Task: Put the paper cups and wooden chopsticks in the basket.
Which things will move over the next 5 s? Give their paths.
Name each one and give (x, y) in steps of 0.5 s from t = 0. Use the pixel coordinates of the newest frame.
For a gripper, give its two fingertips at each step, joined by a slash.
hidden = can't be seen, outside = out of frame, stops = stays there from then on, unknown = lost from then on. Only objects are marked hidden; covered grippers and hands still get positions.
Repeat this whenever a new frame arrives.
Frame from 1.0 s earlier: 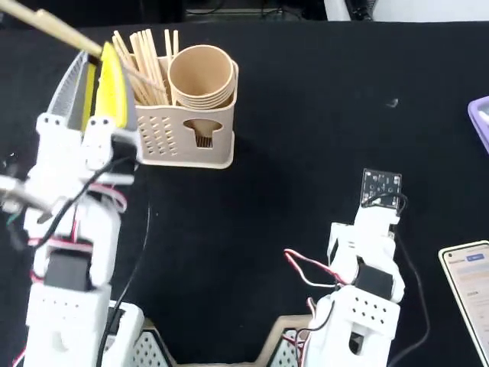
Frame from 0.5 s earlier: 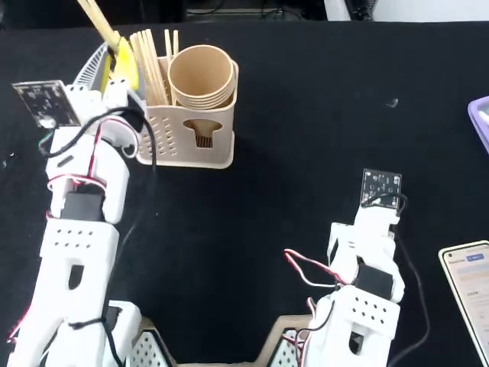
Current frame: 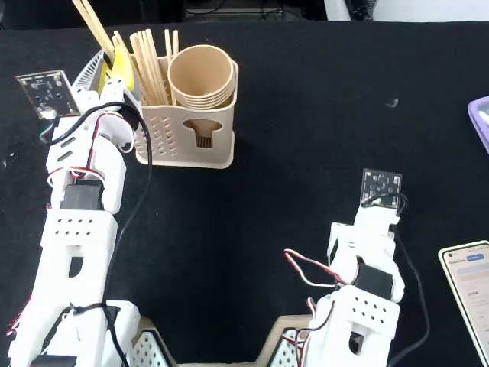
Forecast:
wooden chopsticks: (114, 55) (123, 72) (133, 89) stops
left gripper: (103, 50)/(120, 46) (94, 108)/(108, 104) (84, 165)/(96, 163) (79, 217)/(88, 214) (95, 233)/(103, 231) (97, 240)/(105, 239) (97, 240)/(105, 239) (107, 240)/(115, 239) stops
right gripper: (356, 226)/(365, 228) (356, 226)/(365, 228) (356, 226)/(365, 228) (333, 224)/(342, 225) (318, 229)/(327, 228) (320, 235)/(330, 235) (322, 238)/(331, 238) (323, 241)/(332, 241) (329, 242)/(338, 243) stops

